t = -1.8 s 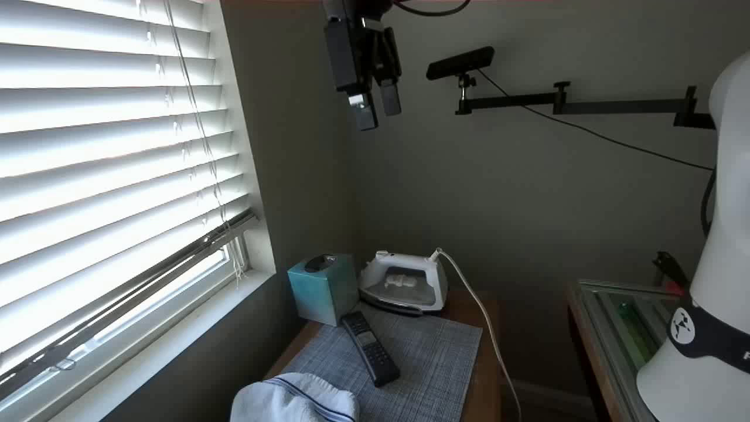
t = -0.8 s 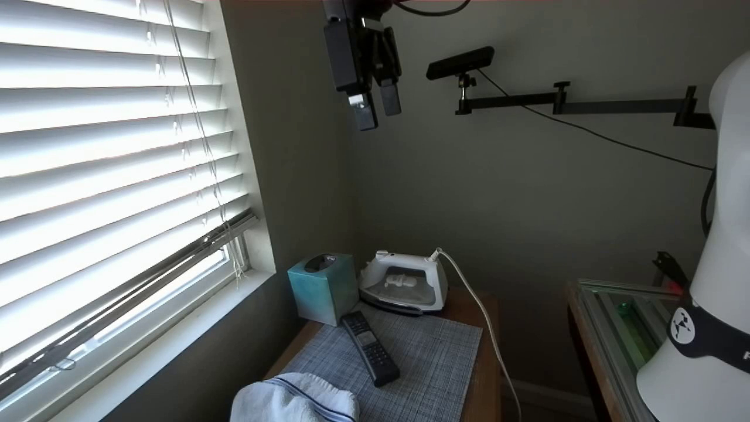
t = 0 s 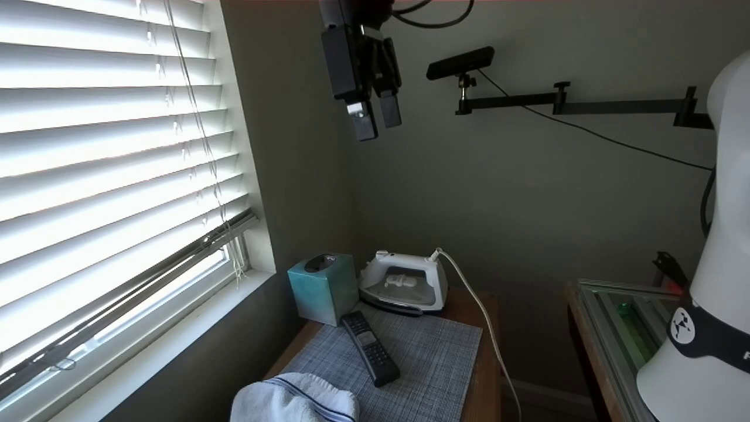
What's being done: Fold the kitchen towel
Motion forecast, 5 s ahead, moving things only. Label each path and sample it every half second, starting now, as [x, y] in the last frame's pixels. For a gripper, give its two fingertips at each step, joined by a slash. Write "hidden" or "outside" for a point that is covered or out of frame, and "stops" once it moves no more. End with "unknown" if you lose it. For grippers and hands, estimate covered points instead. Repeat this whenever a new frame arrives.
gripper: [393, 126]/[370, 139] [424, 229]/[406, 256] [443, 279]/[429, 326] [383, 345]/[359, 407] outside outside outside outside outside outside outside

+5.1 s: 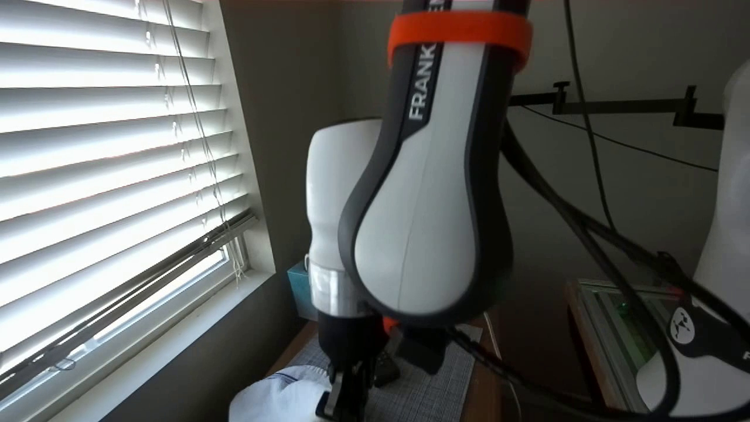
white kitchen towel with blue stripes: [291, 402] [320, 400] [356, 399] [310, 396] [206, 387] [290, 401] [335, 402] [332, 411] [340, 410] [333, 412] [319, 415]
gripper: outside [363, 357]/[362, 359] [409, 347]/[409, 350] [319, 355]/[318, 359] [220, 327]/[219, 330] [324, 364]/[324, 367] [382, 361]/[382, 363] [392, 380]/[392, 405] [368, 391]/outside outside outside

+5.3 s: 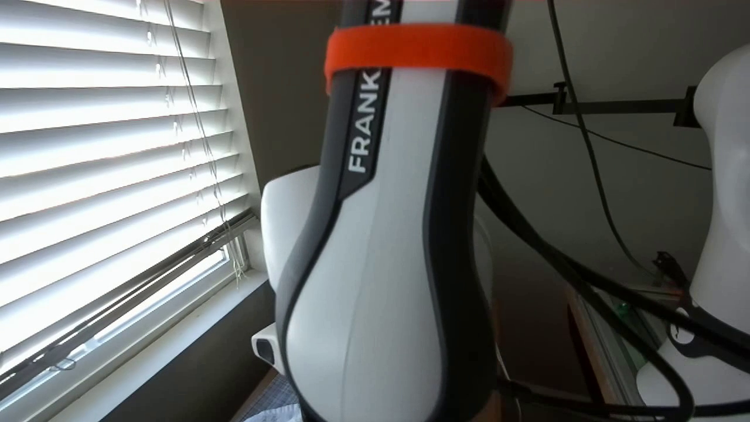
white kitchen towel with blue stripes: [307, 416] [299, 417] [299, 417] [299, 417] [289, 414] [301, 405] [302, 402] [299, 400] stops
gripper: outside outside outside outside outside [293, 412]/[293, 415] [296, 344]/[296, 346] [337, 377]/[337, 379] [334, 378]/[324, 399] [338, 355]/[306, 392] [373, 364]/[329, 393]

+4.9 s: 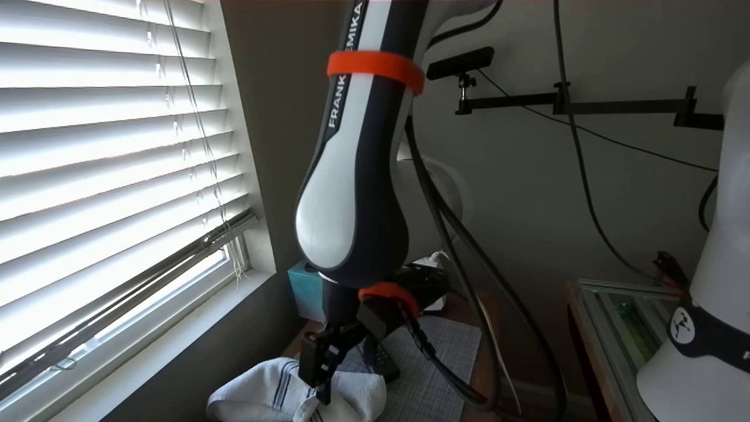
white kitchen towel with blue stripes: [296, 399] [296, 399] [296, 399] [296, 399] [296, 399] [296, 399] [296, 399] [295, 398] [307, 397] [349, 394] [343, 395]
gripper: [367, 365]/[325, 398] [373, 360]/[328, 387] [396, 347]/[350, 361] [411, 381]/[363, 393] [404, 380]/[354, 392] [393, 385]/[344, 394] [390, 396]/[357, 402] [371, 403]/[365, 404] [370, 394]/[367, 395] [434, 365]/[431, 366] [401, 365]/[399, 366]

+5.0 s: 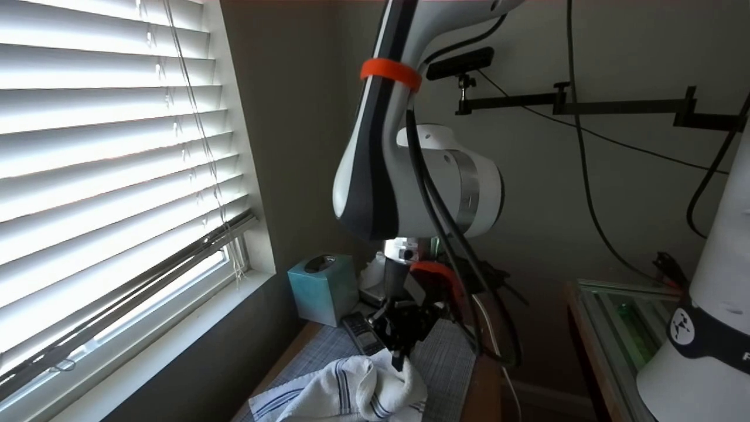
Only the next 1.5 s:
white kitchen towel with blue stripes: [343, 395] [313, 388] [306, 397] [307, 405]
gripper: [401, 365]/[399, 366] [325, 342]/[322, 343] [312, 378]/[309, 380] outside

